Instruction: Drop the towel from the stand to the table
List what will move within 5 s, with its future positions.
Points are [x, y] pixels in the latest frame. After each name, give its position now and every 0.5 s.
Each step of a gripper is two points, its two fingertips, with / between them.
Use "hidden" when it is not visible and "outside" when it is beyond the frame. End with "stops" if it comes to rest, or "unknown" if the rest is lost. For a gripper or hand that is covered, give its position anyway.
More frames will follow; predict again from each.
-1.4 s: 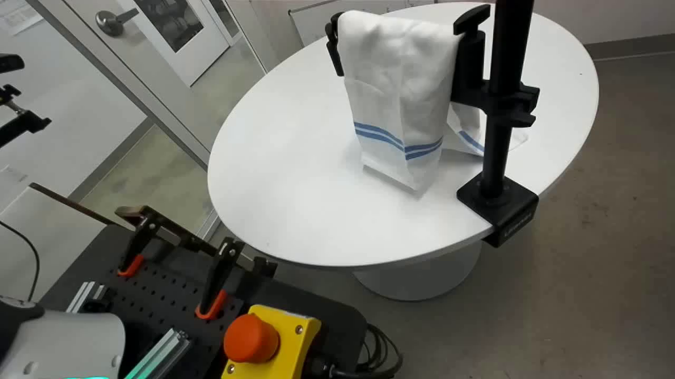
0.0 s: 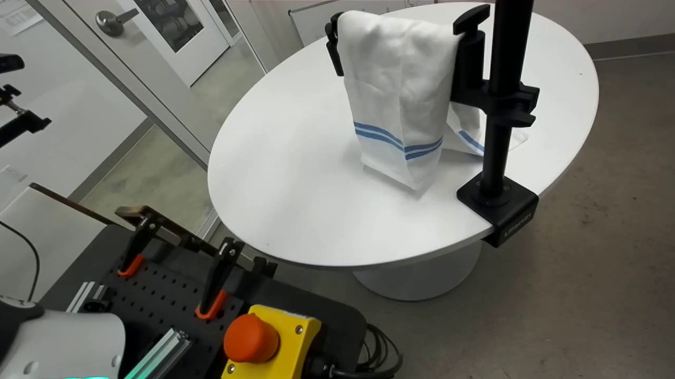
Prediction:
white towel with blue stripes: [406, 97] [406, 97] [406, 97] [406, 97] [406, 97] [402, 97] [400, 95] [385, 70] [385, 40] [324, 45] [263, 50]
gripper: outside outside outside [419, 24]/[370, 22] [416, 32]/[371, 26] [408, 32]/[386, 27] [398, 26]/[394, 25] outside outside outside outside

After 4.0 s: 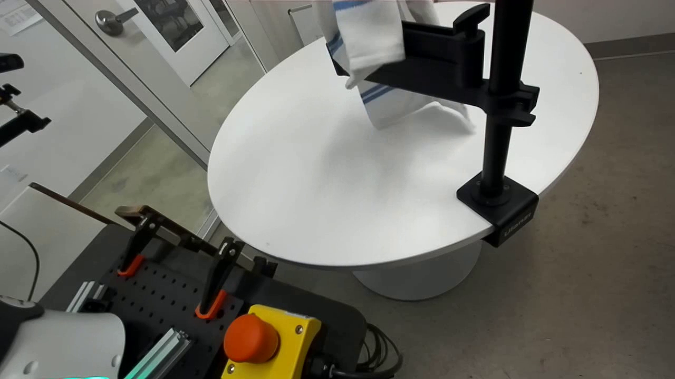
white towel with blue stripes: [385, 40] [324, 45] [263, 50] [206, 60] [190, 103] [230, 124] [256, 134] [269, 146] [273, 152] [280, 167] [281, 171]
gripper: outside outside outside outside [136, 15]/[132, 15] [199, 59]/[196, 59] [235, 77]/[233, 78] [252, 102]/[250, 103] [259, 107]/[254, 109] [267, 102]/[243, 111] [270, 97]/[236, 109]

